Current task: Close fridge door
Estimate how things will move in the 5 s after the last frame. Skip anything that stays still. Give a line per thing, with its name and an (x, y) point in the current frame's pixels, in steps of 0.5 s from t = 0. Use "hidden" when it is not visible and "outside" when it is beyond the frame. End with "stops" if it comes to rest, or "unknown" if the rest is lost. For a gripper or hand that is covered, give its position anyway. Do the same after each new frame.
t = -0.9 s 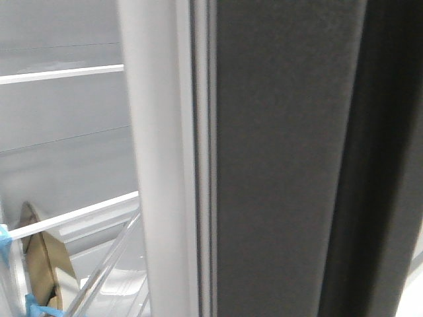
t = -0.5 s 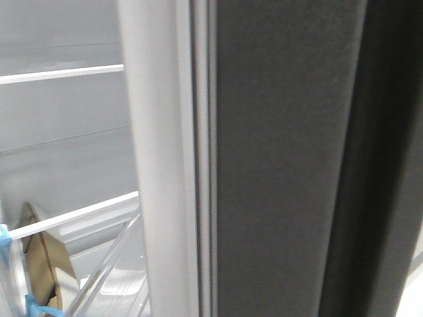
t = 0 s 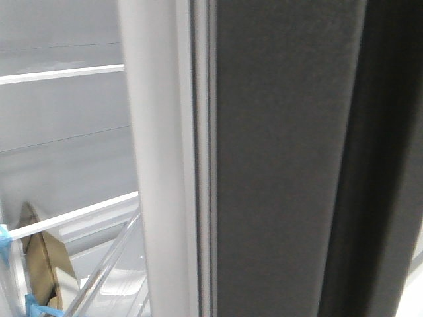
dark gray fridge door: (271, 160) (165, 157) (154, 156) (147, 156) stops

